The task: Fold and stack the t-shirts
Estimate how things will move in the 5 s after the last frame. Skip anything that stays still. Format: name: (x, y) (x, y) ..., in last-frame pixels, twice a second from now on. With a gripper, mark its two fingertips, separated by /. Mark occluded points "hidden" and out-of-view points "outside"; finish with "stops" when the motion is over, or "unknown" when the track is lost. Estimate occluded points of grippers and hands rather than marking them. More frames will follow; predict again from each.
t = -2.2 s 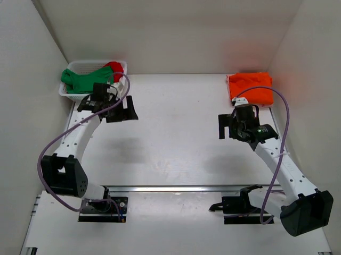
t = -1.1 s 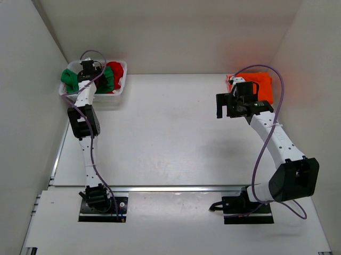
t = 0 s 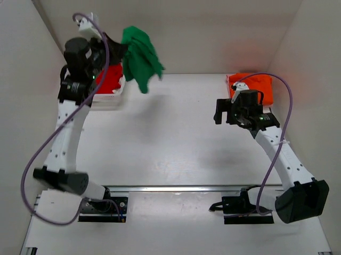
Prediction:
green t-shirt: (141, 57) (170, 122) (168, 146) (168, 146) (168, 146) (168, 145) (167, 145) (167, 145) (164, 141) (153, 114) (151, 102)
robot's left gripper: (126, 46)/(126, 46) (137, 135)/(144, 132) (137, 133)/(143, 131) (133, 134)/(141, 131) (137, 135)/(145, 132) (139, 135)/(143, 133) (139, 131)/(139, 131) (138, 129)/(138, 129) (138, 128)/(138, 128) (122, 73)/(122, 73) (123, 81)/(123, 81)
robot's right gripper: (214, 117)/(235, 116) (207, 129)/(226, 126) (196, 166)/(201, 164) (193, 174)/(200, 172) (191, 170)/(197, 168) (192, 170)/(198, 168) (193, 170)/(200, 168) (196, 170)/(203, 167) (193, 170)/(195, 170) (220, 107)/(221, 107) (229, 116)/(231, 116)

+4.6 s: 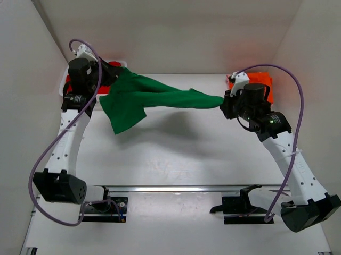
green t-shirt: (147, 97) (153, 104) (162, 96) (152, 83) (157, 100) (172, 119) (173, 118) (173, 118) (174, 118) (177, 117) (166, 96)
robot's left gripper: (122, 69)/(122, 69) (125, 78)/(125, 78) (126, 41)/(126, 41) (100, 10)/(100, 10) (136, 38)/(136, 37) (141, 98)/(146, 97) (141, 165)/(150, 164) (141, 167)/(151, 166) (138, 165)/(148, 166) (140, 137)/(140, 137) (89, 53)/(89, 53)
robot's right gripper: (221, 107)/(222, 106) (230, 119)/(232, 119) (236, 117)/(238, 116) (246, 104)/(248, 104) (234, 115)/(236, 115) (227, 131)/(229, 131) (225, 135)/(227, 134) (226, 135)/(228, 134) (227, 134)/(229, 134) (232, 130)/(234, 130) (255, 83)/(257, 83)

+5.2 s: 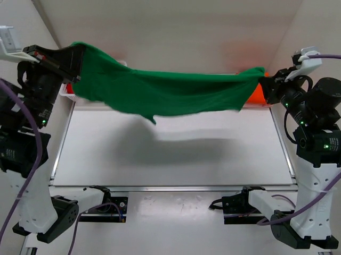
green t-shirt: (163, 89) (163, 101) (171, 97) (178, 93) (176, 113) (174, 126) (174, 129) stops
robot's left gripper: (84, 42)/(84, 42) (125, 44)/(125, 44) (112, 33)/(112, 33) (124, 105)/(124, 105) (129, 151)/(129, 151) (129, 132)/(129, 132) (130, 117)/(130, 117) (132, 113)/(132, 113) (125, 106)/(131, 103) (131, 136)/(137, 134) (126, 142)/(133, 141)
robot's right gripper: (259, 76)/(261, 76) (240, 73)/(241, 73) (249, 53)/(251, 53) (235, 118)/(236, 118) (227, 165)/(228, 165) (227, 170)/(229, 170) (227, 166)/(229, 166) (228, 163)/(229, 163) (230, 144)/(242, 146) (223, 143)/(232, 143) (219, 157)/(223, 157)

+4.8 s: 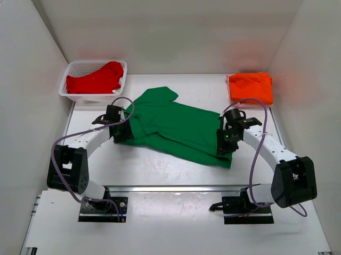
green t-shirt: (174, 129) (174, 129) (174, 129) (173, 130) (174, 137) (175, 140) stops
robot's left gripper: (127, 140)/(134, 138) (124, 142)/(131, 140) (123, 136)/(130, 135) (126, 136)/(131, 136) (126, 150)/(129, 150) (129, 141)/(132, 141) (129, 129)/(132, 129) (125, 160)/(130, 160) (123, 153)/(129, 151) (104, 128)/(111, 123) (85, 109)/(94, 102)
robot's right gripper: (218, 154)/(222, 154) (224, 153)/(228, 153) (223, 151)/(226, 151) (221, 167)/(224, 167) (228, 162)/(230, 162) (235, 153)/(238, 153) (230, 131)/(233, 131) (203, 139)/(206, 138) (181, 145)/(184, 144) (151, 151)/(155, 142) (125, 161)/(126, 149)

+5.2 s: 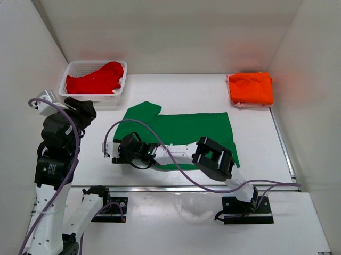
green t-shirt: (176, 139) (176, 139) (173, 139) (171, 142) (170, 142) (170, 142) (170, 142) (170, 142) (170, 142) (171, 142) (172, 149)
robot's left gripper: (81, 108)/(91, 100) (85, 112)/(95, 105) (85, 108)/(95, 101) (86, 108)/(96, 101) (122, 127)/(132, 124) (134, 100)/(143, 98) (133, 104)/(142, 102) (137, 108)/(138, 108) (139, 107)/(139, 107) (137, 109)/(137, 109) (129, 127)/(129, 127)
robot's right gripper: (119, 157)/(119, 147) (123, 153)/(123, 151) (112, 155)/(112, 153) (117, 173)/(123, 159) (183, 118)/(195, 116) (209, 116)/(221, 116) (216, 110)/(228, 111) (217, 111)/(229, 113) (221, 113)/(223, 113) (224, 111)/(226, 111) (226, 122)/(228, 122)

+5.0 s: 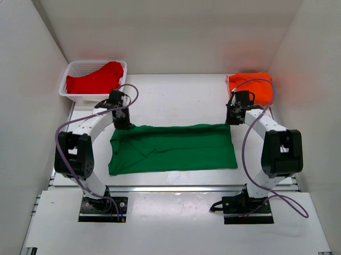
green t-shirt: (172, 149) (172, 152) (172, 152) (172, 152) (172, 152) (172, 152) (172, 152) (172, 152) (172, 152) (174, 141) (173, 136)
robot's left gripper: (129, 128)/(129, 128) (126, 139)/(126, 139) (126, 143)/(126, 143) (122, 136)/(124, 135) (122, 139)/(128, 138) (125, 145)/(126, 144) (123, 144)/(123, 144) (120, 152)/(125, 151) (130, 145)/(135, 143) (151, 109)/(156, 108) (163, 99)/(167, 98)
robot's right gripper: (226, 123)/(228, 123) (228, 133)/(230, 133) (227, 137)/(232, 138) (228, 134)/(235, 135) (222, 132)/(229, 132) (223, 136)/(226, 136) (224, 146)/(226, 146) (225, 144)/(226, 144) (216, 141)/(218, 141) (210, 153)/(211, 153) (187, 166)/(188, 166)

